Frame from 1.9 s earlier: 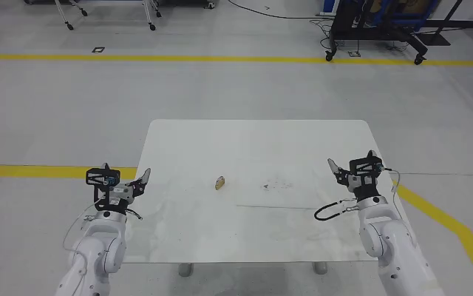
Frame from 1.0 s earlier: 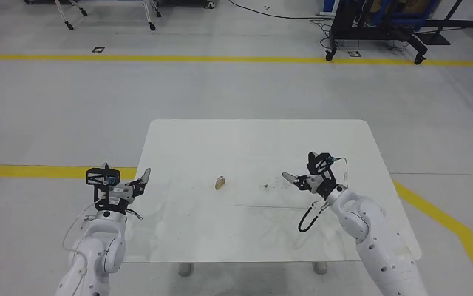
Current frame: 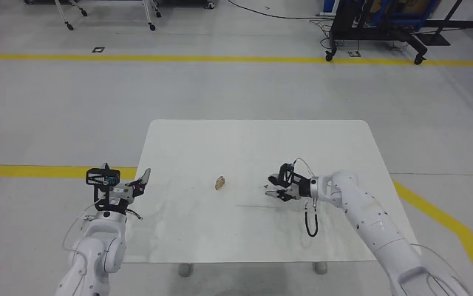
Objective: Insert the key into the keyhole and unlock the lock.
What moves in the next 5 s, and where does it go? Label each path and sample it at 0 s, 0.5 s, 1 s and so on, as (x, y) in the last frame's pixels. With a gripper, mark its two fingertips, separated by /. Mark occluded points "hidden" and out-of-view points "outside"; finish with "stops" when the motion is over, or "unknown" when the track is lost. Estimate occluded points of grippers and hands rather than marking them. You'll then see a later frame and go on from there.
small silver key: (266, 186) (268, 182) (269, 178) (270, 177) (270, 178) (270, 178) (270, 178) (270, 178) (273, 173) (277, 166) (277, 162)
clear plastic sheet: (277, 184) (279, 180) (280, 177) (281, 177) (281, 178) (281, 178) (282, 180) (284, 187) (282, 191) (277, 194) (273, 194)
robot's left gripper: (106, 165)/(154, 171) (106, 165)/(154, 171) (106, 165)/(154, 171) (106, 165)/(154, 171) (168, 143)/(206, 175) (225, 148)/(247, 186) (240, 152)/(256, 187) (240, 153)/(254, 187) (237, 144)/(256, 178) (201, 132)/(238, 154) (195, 134)/(234, 150)
robot's right gripper: (266, 196)/(270, 179) (262, 186)/(263, 183) (266, 175)/(266, 175) (269, 177)/(269, 177) (269, 177)/(269, 177) (269, 177)/(269, 177) (269, 177)/(269, 177) (269, 177)/(269, 177) (269, 177)/(269, 177) (279, 159)/(279, 159) (279, 162)/(279, 161)

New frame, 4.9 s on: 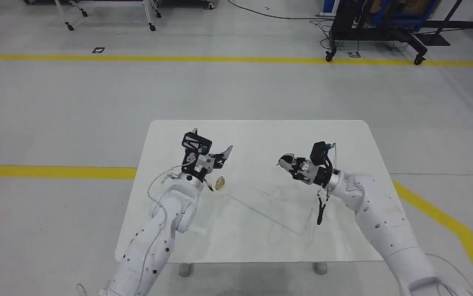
small silver key: (279, 164) (269, 158) (266, 157) (262, 160) (259, 162) (259, 162) (259, 161) (259, 161) (260, 163) (262, 166) (263, 169)
robot's left gripper: (195, 130)/(236, 149) (225, 149)/(239, 160) (242, 153)/(245, 158) (251, 154)/(255, 158) (256, 158)/(258, 161) (259, 161)/(259, 161) (256, 159)/(256, 159) (258, 161)/(259, 162) (259, 161)/(259, 161) (255, 157)/(255, 157) (260, 167)/(260, 167)
robot's right gripper: (278, 160)/(278, 160) (270, 154)/(271, 154) (268, 151)/(268, 151) (261, 157)/(261, 157) (259, 157)/(259, 157) (259, 159)/(259, 159) (260, 157)/(260, 157) (260, 157)/(260, 157) (261, 157)/(261, 157) (268, 161)/(263, 156) (267, 182)/(270, 164)

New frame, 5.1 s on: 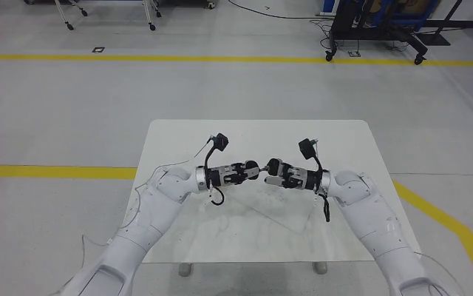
brass padlock: hidden hidden hidden hidden (220, 183) (220, 183) (221, 183) (221, 182) (220, 175) (217, 162) (218, 159)
small silver key: (263, 169) (264, 173) (264, 176) (270, 173) (280, 165) (281, 164) (282, 163) (282, 162) (280, 161) (273, 157) (269, 151)
robot's left gripper: (261, 170)/(261, 170) (263, 175)/(263, 176) (262, 175)/(262, 175) (256, 166)/(260, 173) (214, 154)/(231, 163) (207, 172)/(230, 196) (212, 174)/(230, 190) (223, 180)/(223, 180) (223, 169)/(223, 170) (217, 155)/(217, 155) (220, 149)/(220, 149)
robot's right gripper: (267, 182)/(269, 165) (266, 174)/(266, 170) (265, 175)/(265, 175) (267, 177)/(267, 176) (284, 164)/(283, 164) (285, 163)/(285, 163) (285, 163)/(285, 163) (285, 163)/(285, 163) (285, 163)/(285, 163) (278, 160)/(278, 160) (271, 150)/(271, 150)

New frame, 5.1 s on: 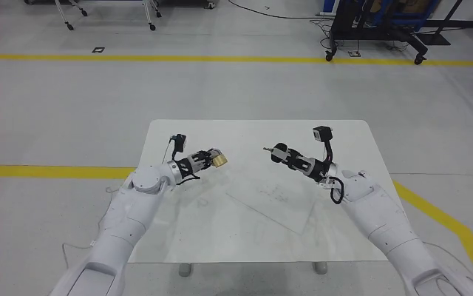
brass padlock: (218, 158) (225, 157) (229, 158) (241, 148) (246, 145) (244, 148) (243, 149) (244, 149) (246, 149) (244, 152) (241, 156)
small silver key: (269, 149) (265, 138) (264, 138) (263, 148) (259, 153) (257, 155) (255, 157) (254, 158) (253, 160) (252, 165) (251, 171)
robot's left gripper: (221, 152)/(221, 151) (229, 152)/(229, 152) (233, 153)/(233, 153) (241, 137)/(241, 136) (247, 140)/(247, 139) (245, 142)/(245, 142) (244, 142)/(244, 142) (244, 141)/(244, 141) (246, 143)/(246, 143) (242, 144)/(242, 144) (243, 149)/(243, 149)
robot's right gripper: (271, 150)/(271, 150) (267, 138)/(267, 138) (266, 140)/(266, 140) (265, 148)/(265, 148) (260, 154)/(260, 154) (257, 155)/(257, 155) (254, 157)/(254, 157) (249, 161)/(249, 161) (249, 161)/(249, 161) (252, 164)/(252, 164) (250, 171)/(250, 171)

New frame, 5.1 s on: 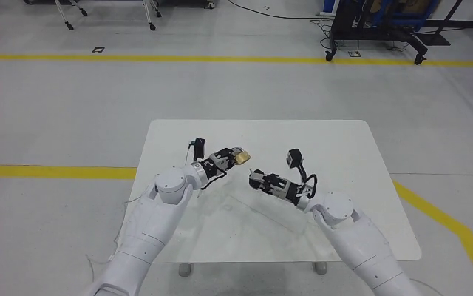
brass padlock: (241, 156) (245, 161) (246, 164) (247, 165) (247, 164) (247, 164) (244, 161) stops
robot's left gripper: (242, 150)/(242, 149) (247, 154)/(247, 154) (249, 157)/(249, 156) (249, 159)/(249, 158) (251, 161)/(251, 161) (250, 158)/(250, 158) (243, 155)/(243, 155) stops
robot's right gripper: (249, 175)/(249, 175) (248, 178)/(248, 178) (249, 176)/(249, 176) (249, 177)/(249, 177) (249, 175)/(249, 175) (254, 164)/(255, 182) (256, 162)/(256, 184) (268, 157)/(258, 171) (256, 161)/(256, 161) stops

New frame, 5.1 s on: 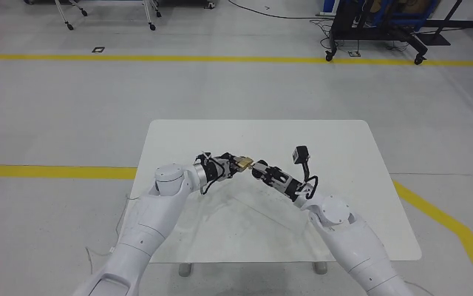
brass padlock: (243, 162) (239, 156) (236, 150) (238, 151) (240, 153) (242, 154) (245, 155) (248, 155) (246, 156) (244, 164) (255, 178)
small silver key: (250, 166) (246, 162) (242, 157) (244, 159) (246, 160) (248, 162) (252, 163) (257, 161) (253, 164) (245, 176) (259, 188)
robot's left gripper: (246, 158)/(246, 158) (245, 156)/(245, 156) (237, 144)/(237, 143) (239, 143)/(239, 143) (242, 145)/(242, 145) (243, 146)/(243, 145) (246, 147)/(246, 147) (249, 149)/(249, 149) (245, 146)/(245, 146) (246, 149)/(246, 149) (257, 174)/(257, 174)
robot's right gripper: (253, 164)/(253, 164) (252, 163)/(252, 163) (258, 157)/(255, 173) (254, 159)/(249, 175) (248, 164)/(246, 170) (251, 161)/(249, 165) (252, 160)/(251, 160) (256, 159)/(256, 159) (257, 160)/(256, 160) (283, 140)/(268, 160) (321, 139)/(304, 154)

